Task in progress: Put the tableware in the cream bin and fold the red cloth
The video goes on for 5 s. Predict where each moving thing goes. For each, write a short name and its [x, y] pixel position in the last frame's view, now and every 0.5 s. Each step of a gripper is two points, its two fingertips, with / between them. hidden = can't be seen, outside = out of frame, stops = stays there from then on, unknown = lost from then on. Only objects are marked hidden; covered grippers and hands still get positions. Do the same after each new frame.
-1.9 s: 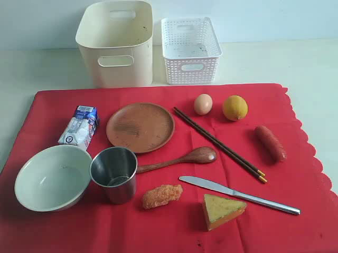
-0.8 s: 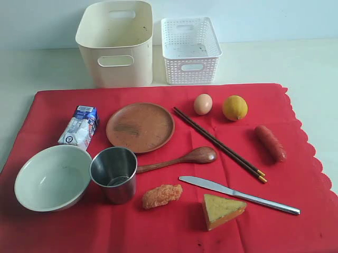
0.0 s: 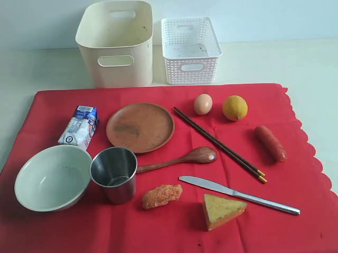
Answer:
yellow lemon: [235, 108] [235, 108] [235, 108] [235, 108] [235, 108] [235, 108] [234, 108] [234, 109] [235, 81] [228, 38] [213, 34]
robot's right gripper: outside outside outside [259, 92]/[283, 93] [234, 105]/[266, 102] [217, 108]/[247, 104] [218, 114]/[239, 109] [218, 115]/[239, 109] [220, 86]/[242, 79] [216, 43]/[239, 37] [200, 36]/[221, 31]

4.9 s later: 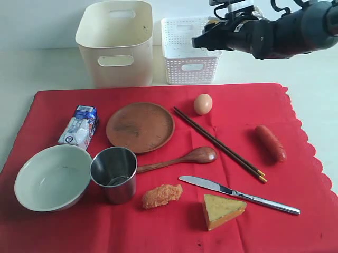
yellow lemon: [215, 33] [201, 41] [196, 43] [194, 62] stops
robot's right gripper: [203, 34]/[224, 29] [184, 44]/[204, 38] [183, 48]/[202, 42] [180, 48]/[205, 41] [179, 40]/[207, 32] [186, 27]/[216, 16] [195, 54]/[226, 44] [190, 91]/[219, 81] [185, 106]/[213, 97] [188, 108]/[210, 99] [189, 107]/[209, 99]

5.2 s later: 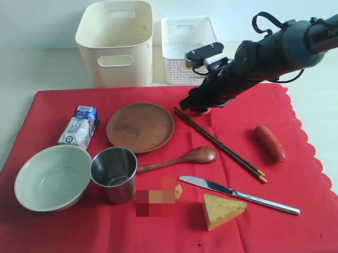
brown egg: [203, 104] [203, 68] hidden hidden hidden hidden [183, 70] stops
robot's right gripper: [189, 107]/[209, 99] [188, 70]/[210, 63] [189, 34]/[212, 27] [184, 38]/[205, 31] [175, 46]/[195, 40] [174, 47]/[196, 41] [171, 49]/[197, 41] [203, 31]/[225, 21] [248, 67]/[250, 65] [282, 119]/[283, 119] [270, 128]/[287, 125]

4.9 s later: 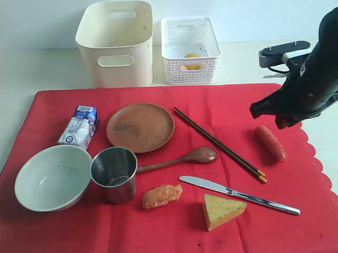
red sausage: [271, 143] [271, 143] [275, 141] [259, 114] [246, 91] [225, 59] [219, 36] [214, 29] [207, 30] [200, 38] [200, 50]
robot's right gripper: [277, 124]/[284, 123] [257, 142]/[285, 137] [260, 141]/[277, 138] [242, 106]/[258, 107] [232, 88]/[247, 90] [216, 53]/[232, 55] [203, 33]/[218, 31] [208, 32]/[223, 28] [194, 24]/[208, 20] [193, 31]/[206, 27] [186, 32]/[212, 24]

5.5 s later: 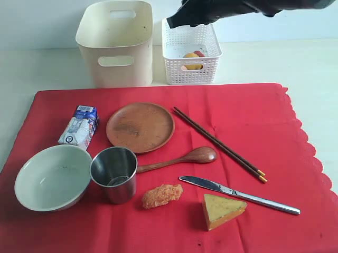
orange fried chicken piece: [162, 196] [162, 196] [162, 196] [162, 196] [162, 196] [168, 192] [167, 176] hidden hidden hidden hidden
robot's right gripper: [179, 15]/[193, 9] [199, 23]/[199, 23] [206, 86]/[206, 86] [168, 156]/[181, 135] [155, 202]/[168, 163] [162, 208]/[169, 177] [160, 195]/[166, 173] [140, 120]/[153, 100] [191, 43]/[210, 29] [200, 38]/[216, 29] [192, 44]/[207, 37]

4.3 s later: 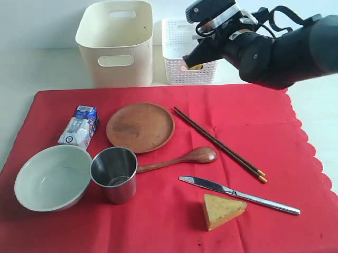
robot's right gripper: [200, 36]/[218, 25] [196, 40]/[211, 32] [193, 47]/[207, 40] [196, 35]/[212, 32] [190, 37]/[217, 32] [184, 21]/[207, 15] [200, 36]/[221, 26] [236, 42]/[236, 41] [254, 140]/[254, 140] [251, 196]/[268, 177] [219, 223]/[234, 190]

